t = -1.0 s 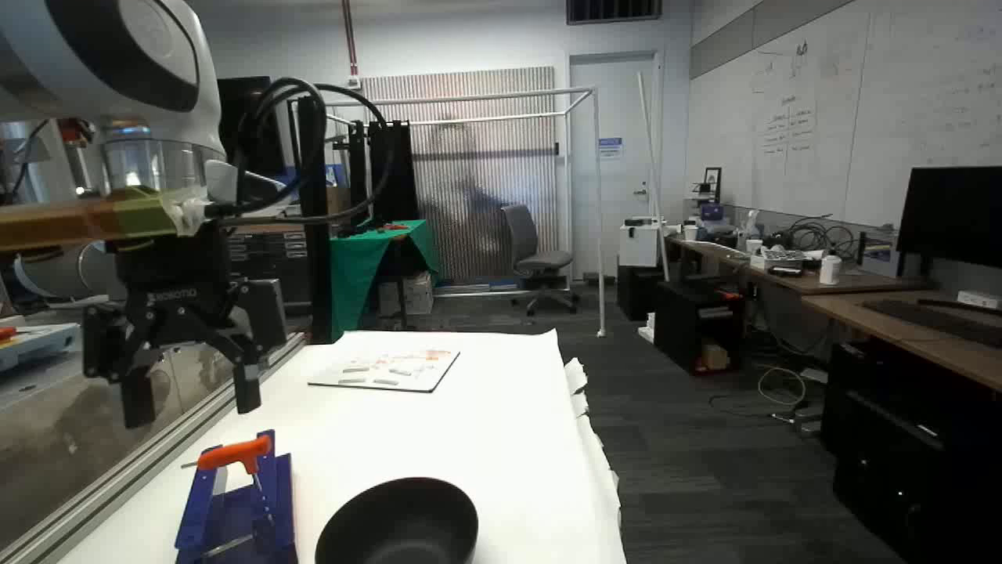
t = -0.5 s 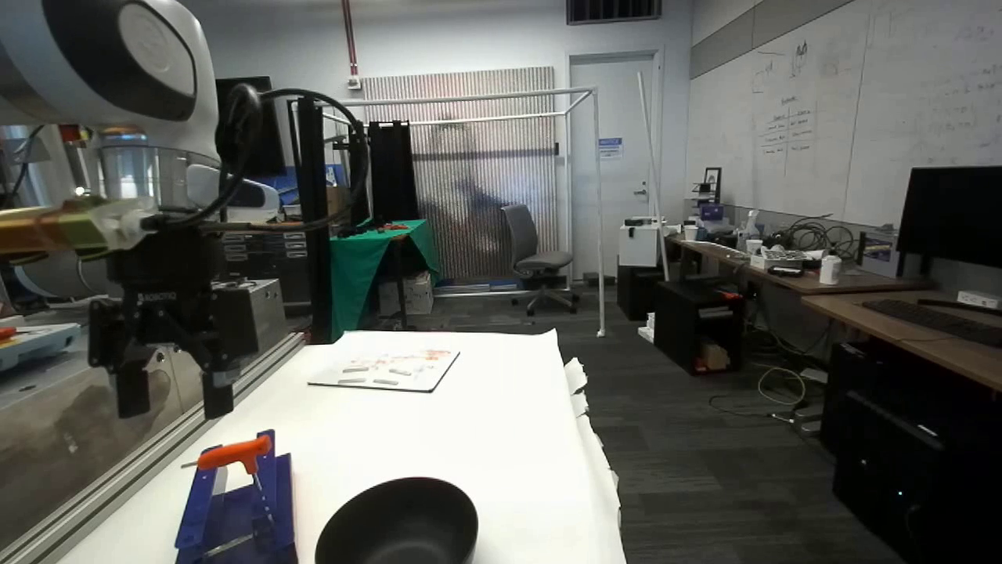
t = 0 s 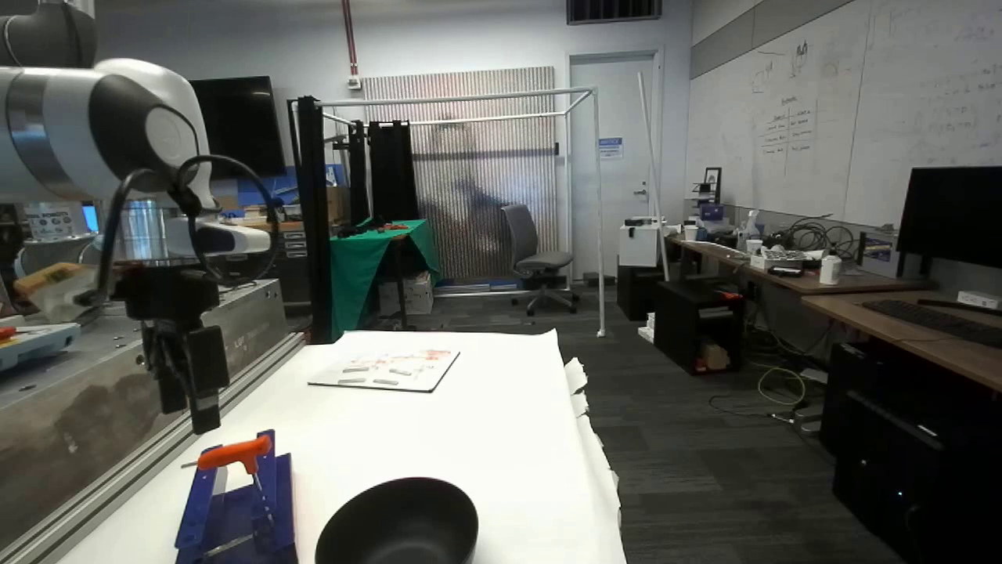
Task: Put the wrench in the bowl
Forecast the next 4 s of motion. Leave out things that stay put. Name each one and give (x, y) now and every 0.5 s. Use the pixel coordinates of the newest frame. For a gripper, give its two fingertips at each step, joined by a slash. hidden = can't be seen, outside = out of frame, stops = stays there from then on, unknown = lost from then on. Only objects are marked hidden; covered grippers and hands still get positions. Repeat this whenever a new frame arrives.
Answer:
orange T-handle hex wrench: (241, 467) (241, 467) (241, 467) (207, 432) (173, 396) (203, 392) (285, 444) (336, 523) (339, 522)
gripper: (206, 430)/(173, 412) (229, 446)/(225, 419) (233, 474)/(235, 457) (241, 463)/(241, 457) (181, 403)/(179, 399) (211, 383)/(210, 381) (307, 460)/(305, 459) (327, 455)/(318, 453) (332, 403)/(294, 402)

